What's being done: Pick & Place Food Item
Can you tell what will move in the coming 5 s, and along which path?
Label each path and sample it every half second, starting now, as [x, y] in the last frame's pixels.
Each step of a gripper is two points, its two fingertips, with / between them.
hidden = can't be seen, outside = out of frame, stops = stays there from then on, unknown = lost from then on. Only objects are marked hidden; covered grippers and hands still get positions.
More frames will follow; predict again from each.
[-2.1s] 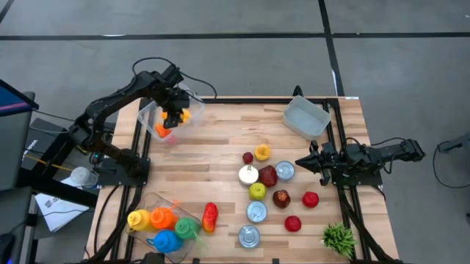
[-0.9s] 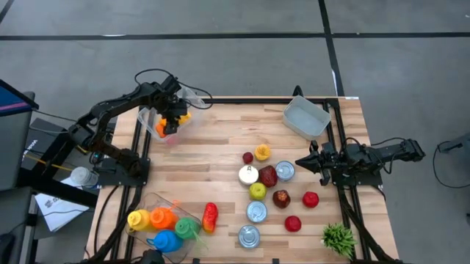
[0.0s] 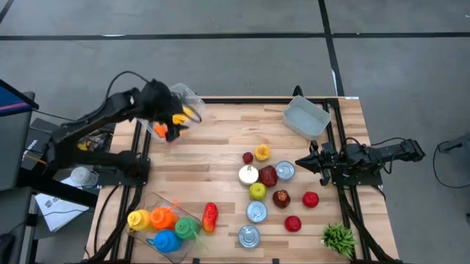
long red-orange pepper: [210, 218] [210, 218] [210, 218] [210, 218] [210, 218] [210, 218] [210, 217] [208, 208] [207, 199] stops
robot's left gripper: [185, 115]/[189, 127] [203, 164]/[205, 177] [206, 185]/[215, 196] [206, 201]/[218, 209] [208, 205]/[220, 211] [207, 208]/[220, 214] [209, 211]/[219, 216] [216, 189]/[223, 193] [214, 176]/[219, 182] [213, 186]/[211, 203] [212, 191]/[205, 209]

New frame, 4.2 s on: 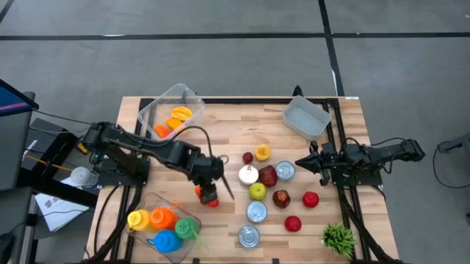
long red-orange pepper: [206, 197] [206, 196] [206, 195] [207, 194] [208, 190] [215, 176] [195, 119] [179, 82] [176, 87] [177, 101] [183, 112]
robot's left gripper: [212, 181]/[215, 190] [213, 190]/[208, 208] [212, 194]/[203, 210] [213, 187]/[205, 201] [209, 188]/[204, 197] [219, 174]/[215, 185] [210, 106]/[211, 115] [180, 68]/[188, 75] [172, 84]/[182, 90] [173, 100]/[182, 105] [180, 110]/[187, 116]

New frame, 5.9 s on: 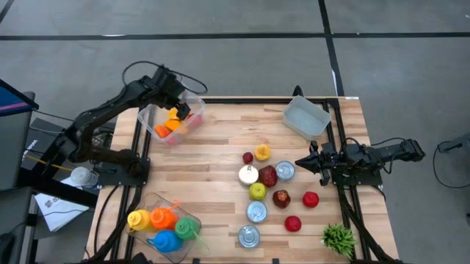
round yellow pepper: [262, 153] [262, 153] [262, 153] [262, 153] [262, 153] [262, 152] [261, 143] [257, 120] [188, 105] [164, 98] [170, 98]
robot's left gripper: [181, 102]/[190, 110] [212, 95]/[216, 108] [257, 115]/[260, 128] [265, 133]/[269, 145] [263, 141]/[268, 152] [260, 145]/[263, 152] [262, 143]/[264, 147] [252, 114]/[252, 118] [172, 91]/[167, 96] [175, 90]/[173, 95] [166, 84]/[172, 86]

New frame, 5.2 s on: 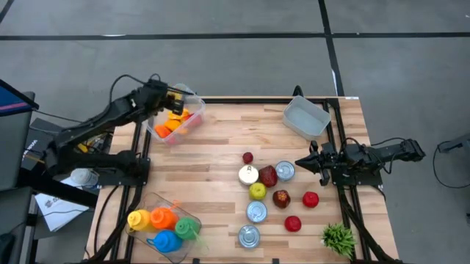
round yellow pepper: [172, 98] [166, 114] [164, 120] stops
robot's left gripper: [168, 93]/[173, 95] [165, 109]/[170, 111] [164, 114]/[169, 116] [162, 112]/[173, 117] [165, 95]/[177, 99] [157, 77]/[158, 81] [154, 86]/[154, 86] [155, 86]/[155, 86] [159, 87]/[159, 88] [163, 88]/[163, 89] [163, 88]/[163, 89]
robot's right gripper: [296, 163]/[296, 162] [296, 163]/[296, 162] [296, 163]/[296, 162] [296, 163]/[296, 162] [296, 163]/[296, 162] [299, 159]/[298, 159] [312, 144]/[312, 144] [297, 154]/[297, 154] [308, 194]/[311, 181] [306, 206]/[310, 190] [305, 206]/[311, 192]

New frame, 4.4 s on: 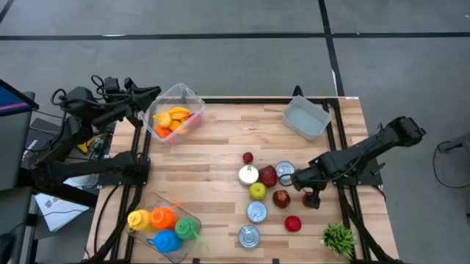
bright red apple: [311, 199] [311, 199] [311, 199] [301, 192] [281, 160] [261, 134] [245, 128] [242, 126] [241, 124] stops
robot's left gripper: [163, 88]/[163, 89] [163, 88]/[163, 89] [163, 88]/[163, 89] [163, 88]/[163, 89] [163, 87]/[164, 92] [203, 96]/[203, 102] [235, 112]/[233, 112] [239, 118]/[235, 118] [240, 123]/[235, 123] [242, 122]/[237, 122] [243, 125]/[239, 125]
robot's right gripper: [308, 203]/[313, 187] [305, 207]/[310, 192] [306, 205]/[310, 195] [298, 200]/[302, 192] [277, 164]/[277, 155] [259, 139]/[259, 128] [243, 133]/[244, 120] [239, 132]/[240, 118] [240, 128]/[241, 114] stops

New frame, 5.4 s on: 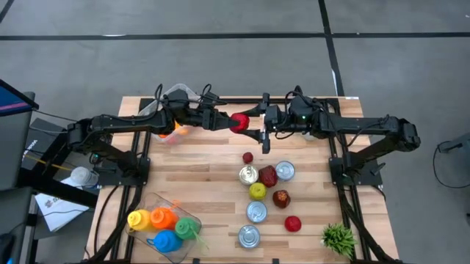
bright red apple: [239, 123] [239, 122] [219, 114] [199, 106] [179, 98] [184, 104] [187, 107] stops
dark red bell pepper: [268, 176] [268, 176] [268, 176] [268, 176] [268, 176] [268, 176] [268, 176] [269, 176] [270, 176] [269, 171] [266, 159]
robot's left gripper: [243, 123]/[240, 123] [243, 123]/[240, 123] [242, 117]/[239, 117] [218, 99]/[220, 102] [176, 97]/[187, 102] [177, 99]/[189, 105] [175, 95]/[190, 101] [166, 86]/[179, 91] [170, 90]/[182, 94] stops
robot's right gripper: [237, 130]/[238, 116] [237, 128]/[238, 114] [238, 123]/[242, 100] [256, 124]/[259, 99] [258, 125]/[261, 102] [257, 124]/[261, 101] [262, 130]/[267, 110] [261, 170]/[264, 152] [262, 180]/[267, 164] [264, 179]/[268, 168] [261, 166]/[264, 155]

